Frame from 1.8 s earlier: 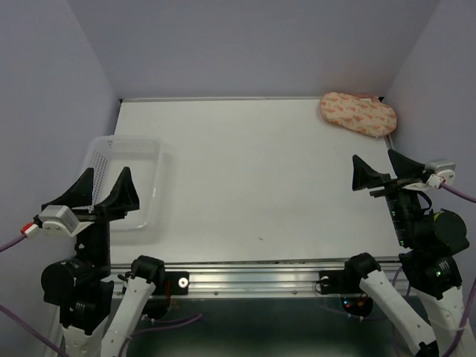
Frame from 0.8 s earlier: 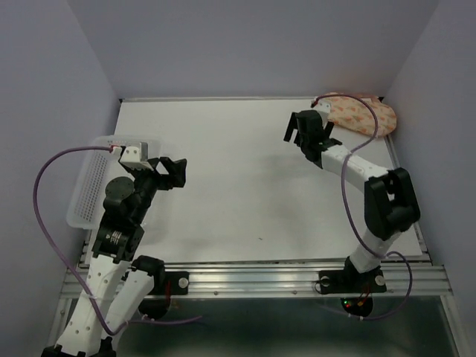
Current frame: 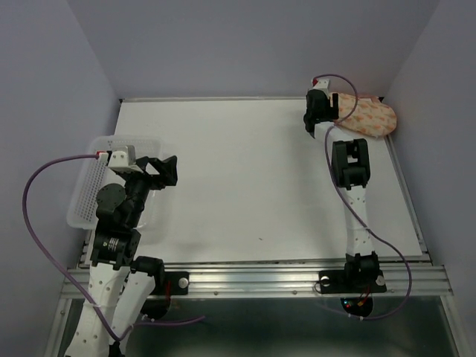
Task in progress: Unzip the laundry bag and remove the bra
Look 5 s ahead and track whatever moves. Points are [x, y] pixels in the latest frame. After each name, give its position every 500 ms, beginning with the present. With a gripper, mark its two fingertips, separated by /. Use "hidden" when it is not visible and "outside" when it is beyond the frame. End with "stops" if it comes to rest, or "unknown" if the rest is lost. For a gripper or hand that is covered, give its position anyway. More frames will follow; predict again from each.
peach floral laundry bag: [358, 114] [350, 123] [279, 159] [251, 173] [251, 173] [251, 173] [251, 173] [251, 171] [251, 171] [251, 170] [246, 167]
robot's left gripper: [149, 156]/[175, 155] [148, 155]/[175, 155] [152, 156]/[178, 155] [174, 149]/[196, 147] [238, 162]/[260, 161] [243, 168]/[265, 168] [242, 168]/[264, 168] [241, 169]/[263, 169] [240, 171]/[262, 171] [217, 173]/[240, 172] [208, 150]/[230, 147]
robot's right gripper: [323, 109]/[339, 109] [317, 118]/[317, 118] [224, 181]/[227, 178] [229, 174]/[250, 166] [292, 189]/[308, 190] [288, 195]/[298, 195] [278, 188]/[290, 187] stops

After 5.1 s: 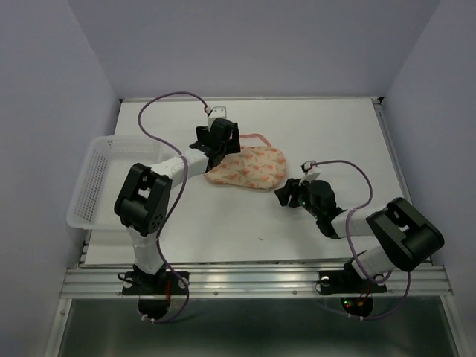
peach floral laundry bag: [245, 166] [244, 165] [244, 165] [244, 165] [245, 165] [243, 170] [241, 175] [240, 177] [238, 178] [238, 178] [244, 176]
robot's left gripper: [211, 146]/[234, 144] [240, 158]/[263, 160] [242, 169]/[264, 172] [243, 170]/[265, 172] [243, 170]/[265, 172] [239, 175]/[261, 178] [231, 177]/[254, 181] [232, 191]/[253, 183] [236, 207]/[252, 193] [250, 199]/[256, 194] [254, 196]/[254, 196]
robot's right gripper: [275, 190]/[286, 188] [270, 196]/[280, 193] [265, 193]/[277, 190] [259, 192]/[267, 190] [270, 187]/[270, 187] [280, 188]/[280, 188] [280, 194]/[280, 194] [274, 199]/[274, 199] [271, 200]/[271, 200] [269, 199]/[269, 199] [282, 195]/[282, 195]

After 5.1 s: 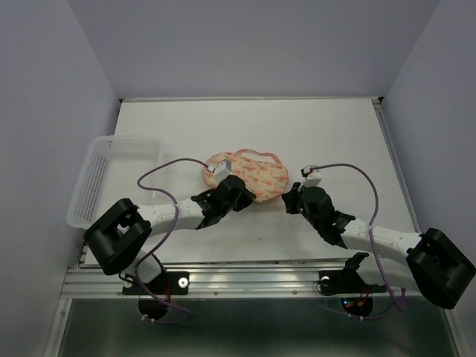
peach floral laundry bag: [245, 176] [253, 170] [253, 173] [252, 172] [255, 171] [260, 167] [269, 169] [270, 170] [272, 172] [258, 176] [257, 178]
robot's left gripper: [253, 196]/[253, 196] [236, 187]/[241, 185] [232, 199]/[249, 189] [250, 206]/[263, 197] [254, 197]/[254, 197] [237, 194]/[238, 194] [226, 198]/[243, 188] [248, 203]/[259, 196] [252, 195]/[252, 195] [233, 194]/[233, 194] [216, 188]/[231, 178]
robot's right gripper: [284, 194]/[284, 194] [281, 196]/[281, 196] [277, 206]/[277, 206] [268, 208]/[268, 208] [272, 203]/[272, 203] [281, 200]/[281, 200] [278, 207]/[278, 207] [267, 206]/[267, 206] [271, 202]/[271, 202] [281, 198]/[281, 198] [285, 203]/[285, 203]

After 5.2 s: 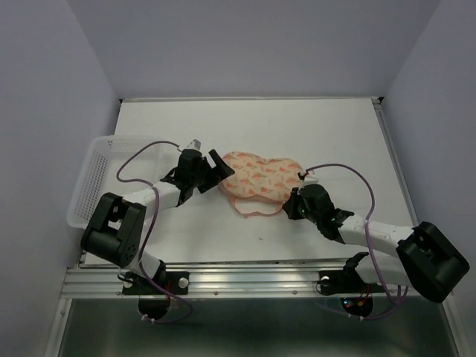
peach floral laundry bag: [261, 178] [258, 178] [257, 178] [257, 178] [249, 176] [254, 174] [258, 172] [256, 170] [259, 170] [260, 172] [255, 176]
robot's left gripper: [218, 182]/[234, 172] [248, 200]/[265, 192] [258, 203]/[274, 194] [265, 197]/[265, 197] [246, 194]/[246, 194] [232, 187]/[249, 181] [251, 199]/[268, 191] [246, 214]/[262, 202] [253, 206]/[265, 198] [252, 196]/[252, 196] [242, 203]/[242, 203]
robot's right gripper: [283, 205]/[283, 205] [276, 207]/[276, 207] [273, 208]/[273, 208] [273, 207]/[273, 207] [288, 199]/[288, 199] [285, 204]/[285, 204] [275, 210]/[275, 210] [271, 205]/[271, 205] [271, 206]/[271, 206] [280, 200]/[280, 200] [284, 199]/[284, 199]

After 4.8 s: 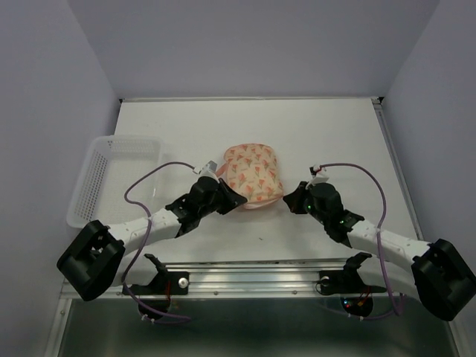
peach floral laundry bag: [252, 176] [258, 177] [259, 178] [265, 178] [267, 177] [265, 173] [264, 169] [263, 167] [263, 167] [263, 167] [258, 168]
robot's left gripper: [244, 199]/[244, 199] [231, 208]/[246, 201] [242, 213]/[260, 204] [249, 210]/[255, 206] [248, 203]/[248, 203] [245, 201]/[246, 201] [253, 201]/[269, 190] [252, 176]/[271, 167] [252, 184]/[272, 179] [264, 209]/[284, 206] [197, 147]/[217, 137]
robot's right gripper: [286, 197]/[286, 197] [285, 201]/[285, 201] [277, 211]/[277, 211] [269, 212]/[269, 212] [276, 207]/[276, 207] [273, 203]/[273, 203] [274, 195]/[293, 192] [272, 171]/[295, 166] [278, 163]/[303, 158] [286, 159]/[312, 156] [251, 153]/[274, 148]

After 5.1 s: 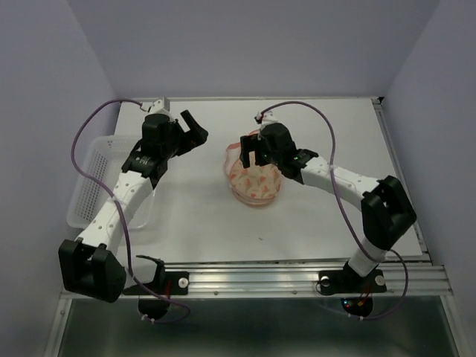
peach floral laundry bag: [257, 168] [264, 177] [270, 181] [272, 181] [270, 181] [270, 180] [273, 180] [289, 178] stops
robot's left gripper: [187, 143]/[208, 133] [163, 158]/[184, 149] [153, 156]/[174, 146] [153, 156]/[174, 146] [154, 156]/[175, 146] [154, 156]/[175, 146] [154, 156]/[175, 146] [159, 158]/[179, 148] [215, 158]/[236, 152] [249, 175]/[269, 169] [247, 179]/[268, 173]
robot's right gripper: [240, 157]/[262, 150] [236, 194]/[255, 184] [241, 182]/[259, 173] [243, 186]/[252, 180] [250, 186]/[251, 186] [249, 170]/[249, 170] [292, 140]/[292, 140] [309, 147]/[333, 150] [313, 139]/[339, 144] [305, 166]/[326, 169] [304, 165]/[325, 168]

